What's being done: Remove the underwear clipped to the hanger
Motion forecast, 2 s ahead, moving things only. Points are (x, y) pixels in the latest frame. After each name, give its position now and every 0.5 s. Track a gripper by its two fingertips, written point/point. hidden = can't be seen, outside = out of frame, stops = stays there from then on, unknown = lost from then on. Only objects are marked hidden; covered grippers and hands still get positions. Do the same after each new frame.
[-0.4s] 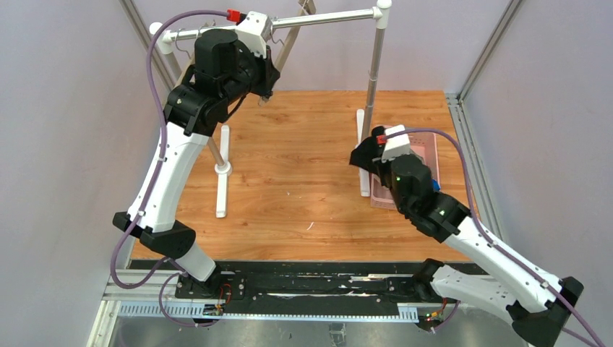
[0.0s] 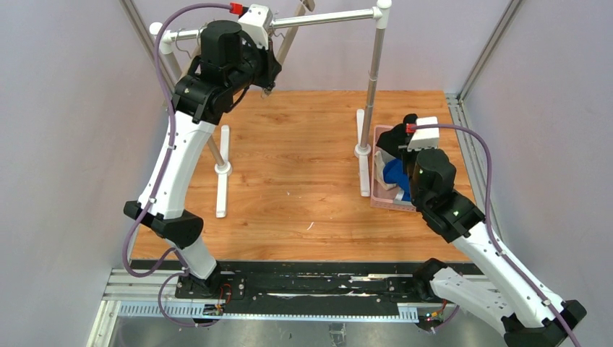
black underwear: (395, 138) (403, 140) (407, 146) (409, 153) (411, 159)
wooden clip hanger: (286, 45) (282, 54) (280, 56) stops
robot's left gripper: (278, 66)/(279, 66) (273, 70)/(282, 72) (251, 73)/(264, 77) (241, 89)/(252, 93) (216, 116)/(225, 120)
robot's right gripper: (415, 143)/(416, 143) (425, 142)/(427, 142) (420, 147)/(421, 147) (403, 151)/(426, 151) (423, 142)/(451, 144)

